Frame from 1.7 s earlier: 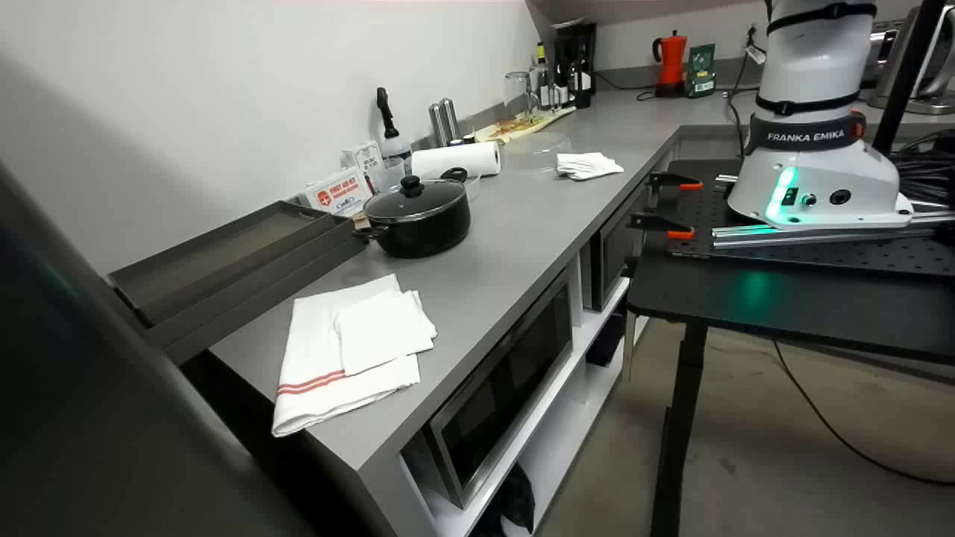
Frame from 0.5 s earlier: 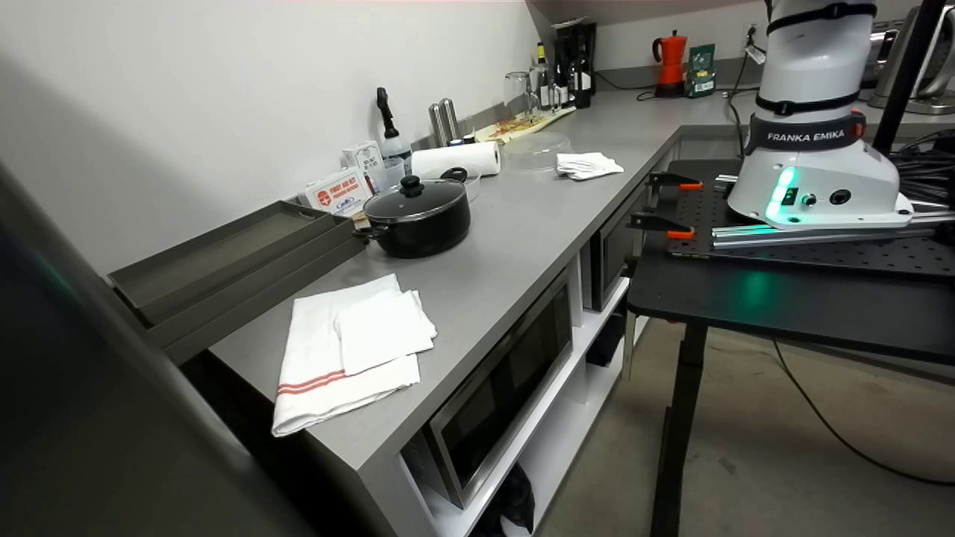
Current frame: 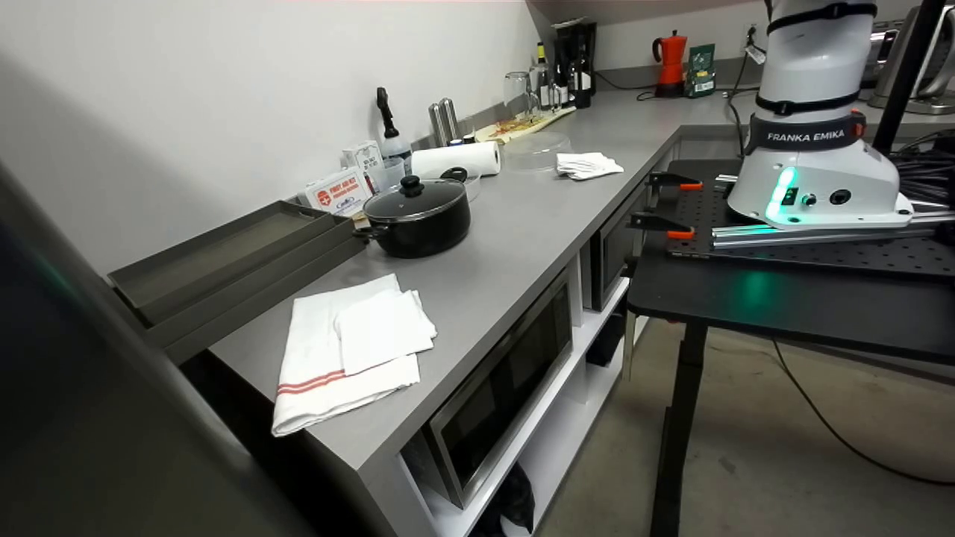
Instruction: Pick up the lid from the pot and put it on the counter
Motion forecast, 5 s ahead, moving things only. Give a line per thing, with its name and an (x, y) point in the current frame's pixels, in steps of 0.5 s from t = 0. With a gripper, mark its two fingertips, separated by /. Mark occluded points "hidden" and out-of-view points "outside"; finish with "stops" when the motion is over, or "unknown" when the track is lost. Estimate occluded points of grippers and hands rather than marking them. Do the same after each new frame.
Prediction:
gripper: outside outside (495, 8)/(461, 10) (463, 51)/(430, 56) (445, 83)/(413, 90) (438, 109)/(408, 118) (433, 131)/(405, 142) (422, 146)/(395, 159) (421, 157)/(394, 171) (423, 167)/(397, 181) (424, 172)/(399, 186)

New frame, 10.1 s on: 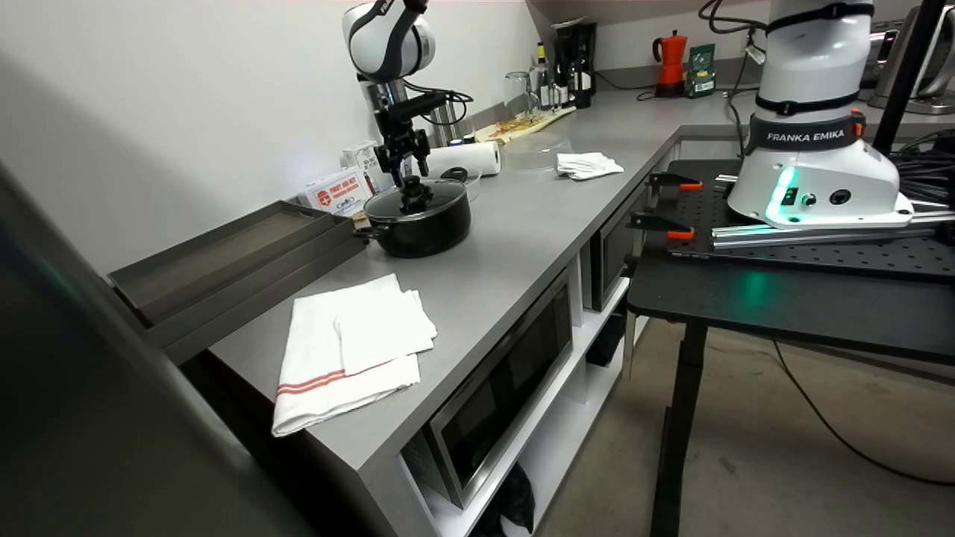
glass pot lid with black knob: (415, 198) (416, 198) (416, 198) (408, 182) (412, 160) (435, 142) (461, 126) (488, 121) (506, 128) (519, 138) (533, 148)
gripper: (425, 176)/(404, 188) (419, 179)/(405, 187) (418, 179)/(405, 186) (410, 165)/(396, 171) (414, 141)/(400, 148) (439, 123)/(424, 129) (466, 109)/(452, 114) (495, 105)/(480, 109) (515, 109)/(500, 112) (528, 117)/(512, 120) (538, 133)/(523, 137)

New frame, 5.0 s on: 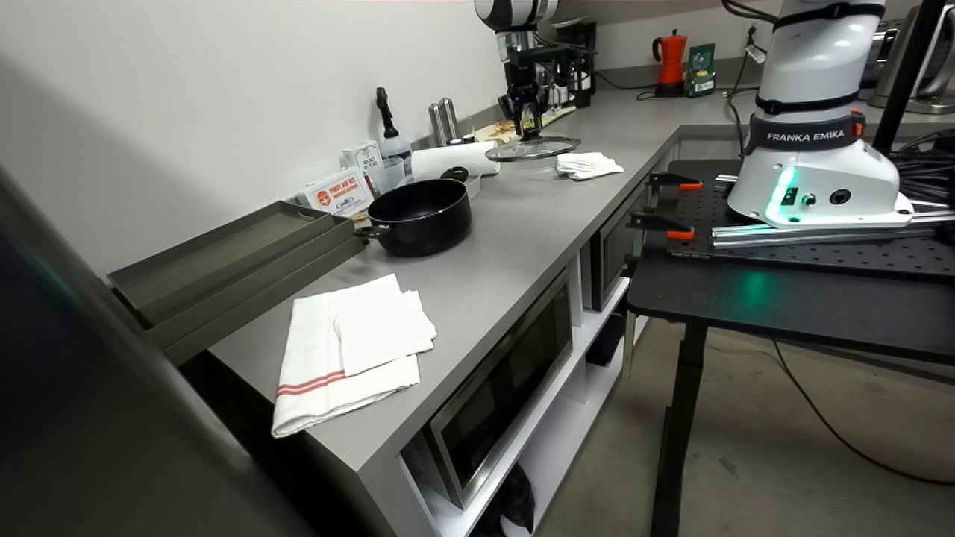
glass pot lid with black knob: (533, 148) (535, 163) (532, 172) (523, 181) (524, 189) (523, 189) (522, 189) (522, 189) (529, 189) (534, 191) (536, 191)
gripper: (538, 133)/(523, 137) (541, 148)/(526, 152) (536, 157)/(522, 162) (528, 166)/(513, 170) (530, 174)/(516, 178) (525, 175)/(511, 179) (525, 175)/(510, 178) (527, 174)/(513, 177) (535, 174)/(520, 177) (541, 176)/(526, 180) (542, 177)/(527, 181)

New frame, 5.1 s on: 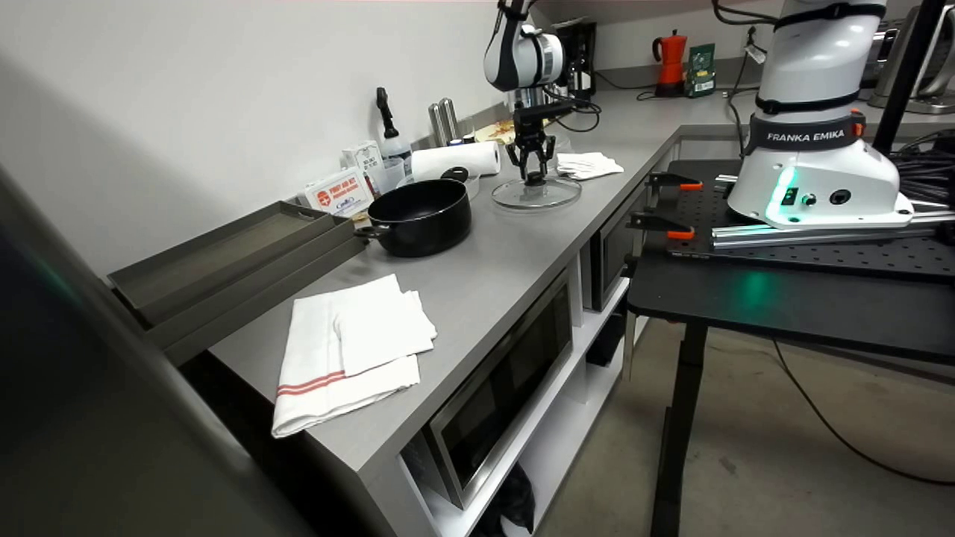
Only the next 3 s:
gripper: (543, 177)/(527, 181) (543, 177)/(528, 180) (543, 175)/(526, 179) (544, 163)/(515, 169) (542, 159)/(513, 165) (535, 139)/(506, 143) (533, 102)/(505, 103)

